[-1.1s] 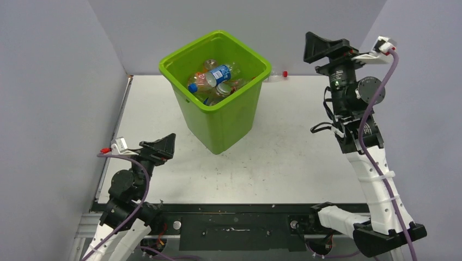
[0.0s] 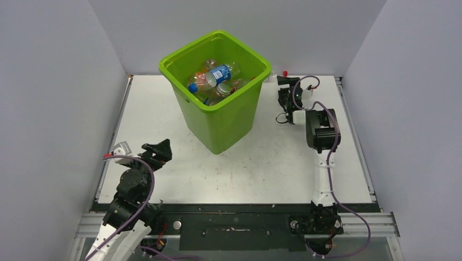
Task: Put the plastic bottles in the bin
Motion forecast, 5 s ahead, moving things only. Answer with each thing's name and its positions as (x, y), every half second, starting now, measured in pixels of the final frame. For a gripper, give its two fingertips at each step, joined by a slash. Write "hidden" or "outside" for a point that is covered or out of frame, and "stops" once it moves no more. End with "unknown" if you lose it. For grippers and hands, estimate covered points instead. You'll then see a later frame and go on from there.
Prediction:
clear plastic bottle with red cap and red label: (269, 76) (269, 76) (266, 82) (278, 75) (306, 71) (312, 79) (298, 98) (287, 113) (225, 58) (223, 63) (232, 89)
robot's left gripper: (152, 148)/(167, 139) (154, 147)/(171, 137) (154, 146)/(170, 136) (141, 139)/(155, 130) (119, 101)/(136, 102) (214, 98)/(213, 121) (260, 110)/(260, 138) (286, 128)/(287, 140) (248, 80)/(251, 84) (206, 49)/(227, 53) (150, 50)/(176, 49)
robot's right gripper: (277, 77)/(279, 90) (271, 65)/(271, 77) (267, 72)/(267, 76) (286, 63)/(286, 67) (351, 21)/(354, 24) (303, 78)/(303, 73) (286, 90)/(286, 86) (281, 94)/(280, 89) (289, 95)/(295, 82) (311, 101)/(327, 95) (299, 104)/(317, 104)

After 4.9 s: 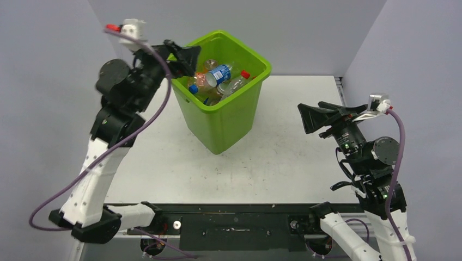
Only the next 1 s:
robot's left gripper: (172, 45)/(197, 46) (141, 120)/(165, 113) (148, 153)/(170, 147)
robot's right gripper: (300, 102)/(317, 100) (298, 116)/(316, 122) (302, 124)/(320, 131)

